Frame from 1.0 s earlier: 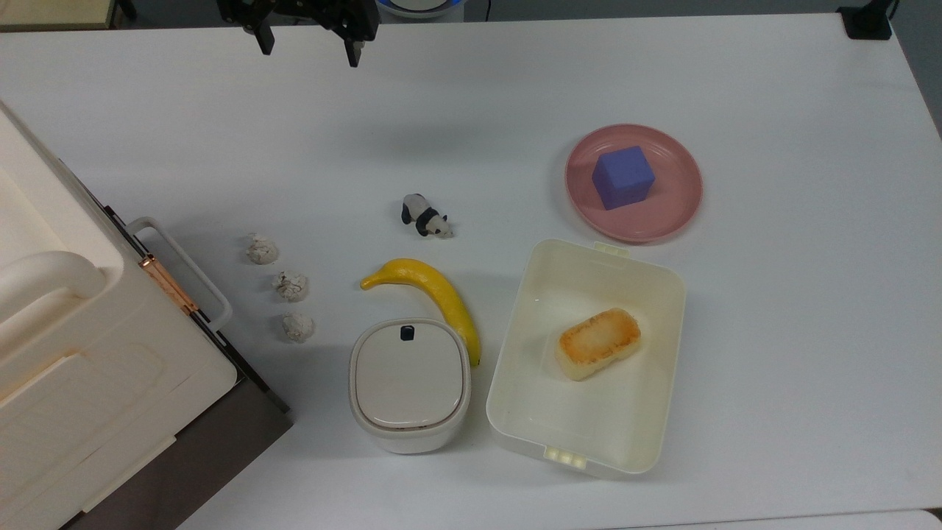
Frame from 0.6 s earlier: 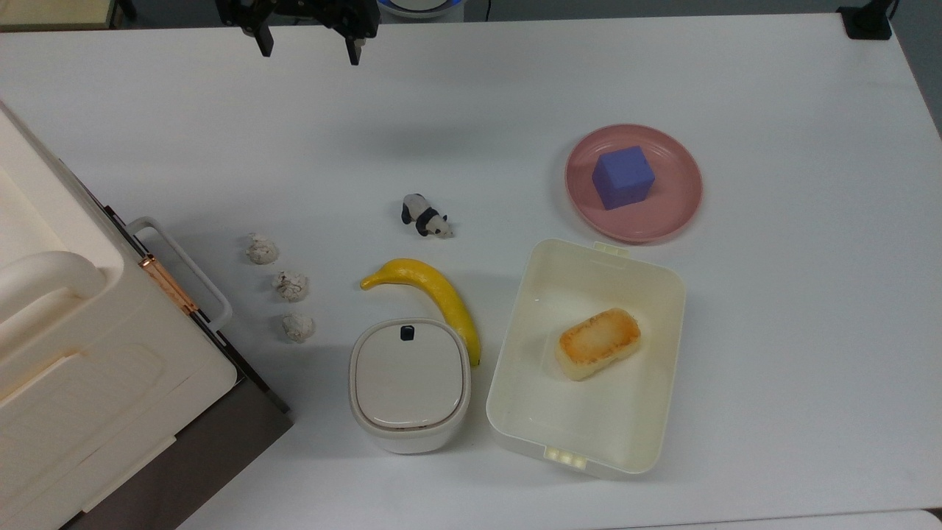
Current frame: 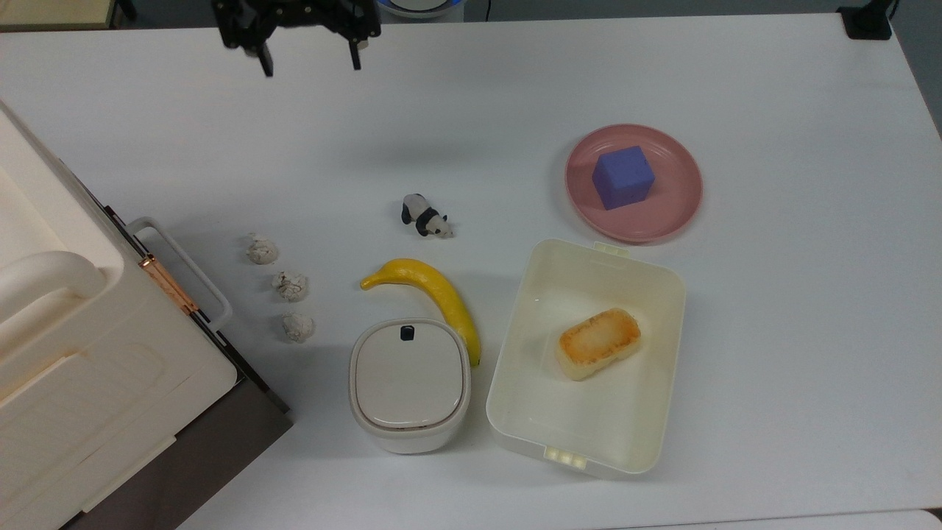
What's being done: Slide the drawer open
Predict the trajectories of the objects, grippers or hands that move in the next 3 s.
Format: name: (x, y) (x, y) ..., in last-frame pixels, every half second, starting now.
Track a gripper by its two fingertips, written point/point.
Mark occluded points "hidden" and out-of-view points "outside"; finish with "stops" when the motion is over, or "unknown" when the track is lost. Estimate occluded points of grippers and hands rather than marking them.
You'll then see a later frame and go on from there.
wooden drawer with white handle: (118, 333) (118, 333) (118, 333) (126, 327) (148, 312) (193, 281) (210, 269)
black robot gripper: (269, 77)/(358, 69) (177, 150)/(263, 129) (180, 231)/(251, 214) (197, 274)/(239, 264) (226, 268)/(243, 261) (276, 230)/(301, 221) (326, 177)/(390, 170)

